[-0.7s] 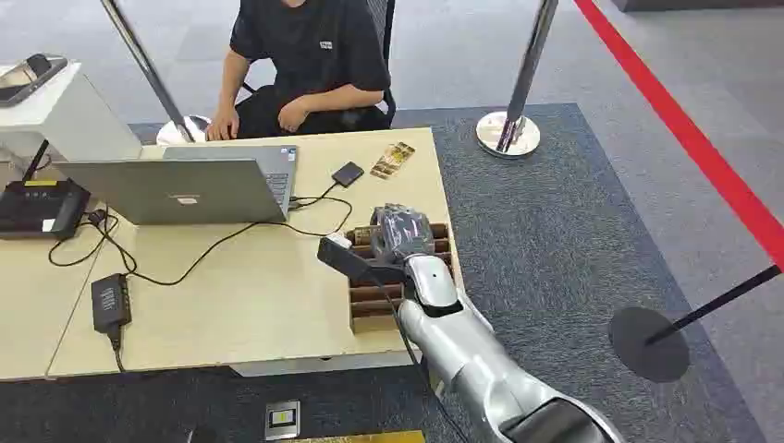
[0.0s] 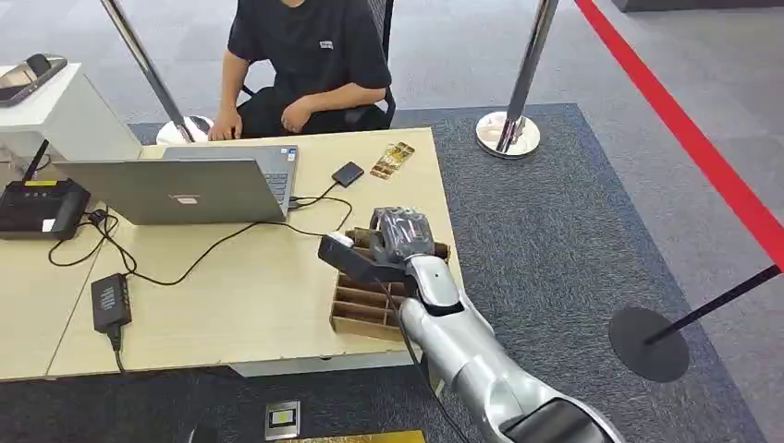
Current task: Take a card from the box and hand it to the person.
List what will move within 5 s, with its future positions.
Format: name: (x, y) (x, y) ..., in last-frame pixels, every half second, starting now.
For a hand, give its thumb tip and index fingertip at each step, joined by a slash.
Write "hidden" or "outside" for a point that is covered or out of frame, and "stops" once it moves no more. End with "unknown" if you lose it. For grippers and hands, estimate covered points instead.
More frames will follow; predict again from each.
gold card: (372, 239) (368, 238) (365, 235) (363, 221) (365, 181) hidden hidden hidden hidden hidden (356, 159)
robot hand: (371, 241)/(376, 220) (367, 239)/(372, 219) (362, 234)/(368, 216) (355, 219)/(363, 206) (365, 182)/(370, 165) (364, 163)/(366, 146) (361, 154)/(363, 137) (356, 161)/(362, 143) (352, 168)/(361, 149) (349, 173)/(363, 144) (347, 176)/(364, 141)
human hand on the left: (239, 135)/(229, 142) (248, 135)/(239, 143) (256, 136)/(247, 143) (254, 136)/(245, 143) (249, 135)/(240, 143) (249, 135)/(241, 143) (250, 135)/(242, 143) (251, 135)/(243, 143) (252, 135)/(244, 143) (245, 135)/(235, 142) (240, 135)/(230, 142)
human hand on the right: (283, 119)/(288, 129) (289, 118)/(293, 127) (294, 117)/(297, 126) (292, 117)/(295, 127) (289, 117)/(293, 127) (288, 117)/(292, 127) (299, 120)/(305, 130) (329, 127)/(340, 137) (359, 135)/(375, 144) (360, 142)/(373, 147) (360, 147)/(371, 149)

